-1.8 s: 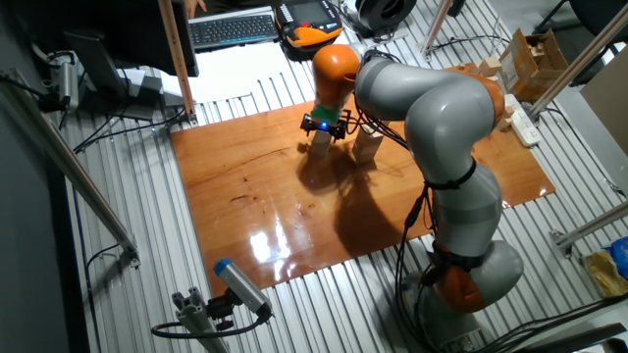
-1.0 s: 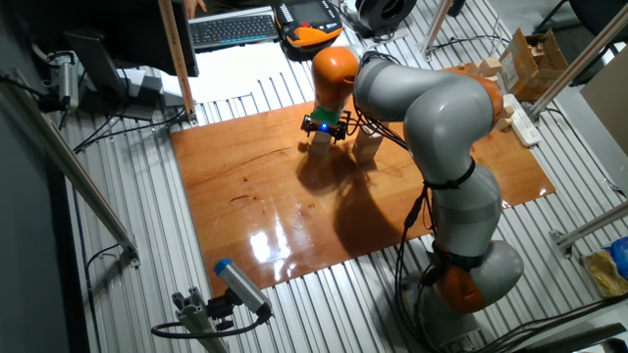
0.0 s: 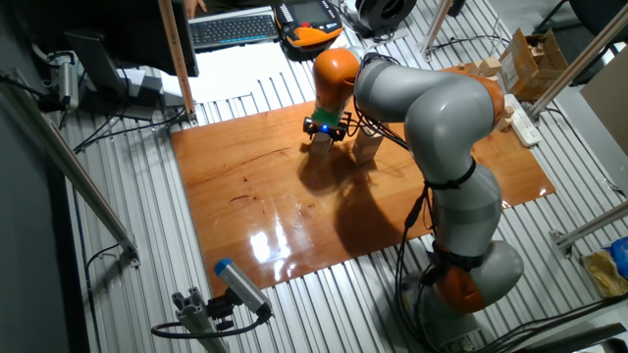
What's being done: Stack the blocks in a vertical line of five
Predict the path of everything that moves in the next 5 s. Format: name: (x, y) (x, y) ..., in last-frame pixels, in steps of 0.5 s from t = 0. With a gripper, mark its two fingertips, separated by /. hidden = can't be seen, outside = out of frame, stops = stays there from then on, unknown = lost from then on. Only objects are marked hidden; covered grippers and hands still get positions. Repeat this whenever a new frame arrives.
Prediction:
wooden cube block: (321, 144) (321, 144) (321, 144) (320, 140) (322, 136) (326, 132) (330, 128) (334, 125) (341, 122) (347, 122) (356, 121)
gripper: (312, 136)/(330, 141) (313, 137)/(329, 141) (314, 137)/(329, 141) (313, 134)/(329, 138) (314, 130)/(330, 133) (317, 126)/(334, 129) (322, 122)/(339, 124) (324, 120)/(342, 121) (332, 118)/(348, 116) (339, 119)/(355, 115) (349, 117)/(365, 113)

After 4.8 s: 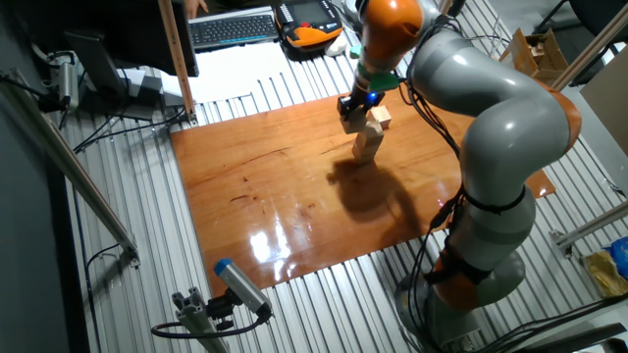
wooden cube block: (353, 121) (360, 121) (364, 121) (369, 120) (372, 122) stops
gripper: (346, 118)/(362, 114) (352, 118)/(367, 113) (356, 119)/(372, 115) (360, 118)/(376, 114) (364, 120)/(380, 116) stops

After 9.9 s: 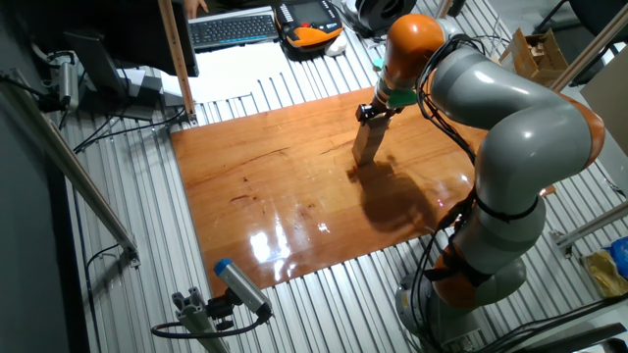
gripper: (363, 123)/(383, 119) (361, 121)/(387, 116) (364, 117)/(389, 113) (368, 117)/(389, 114) (372, 117)/(384, 116) (376, 116)/(377, 116) stops

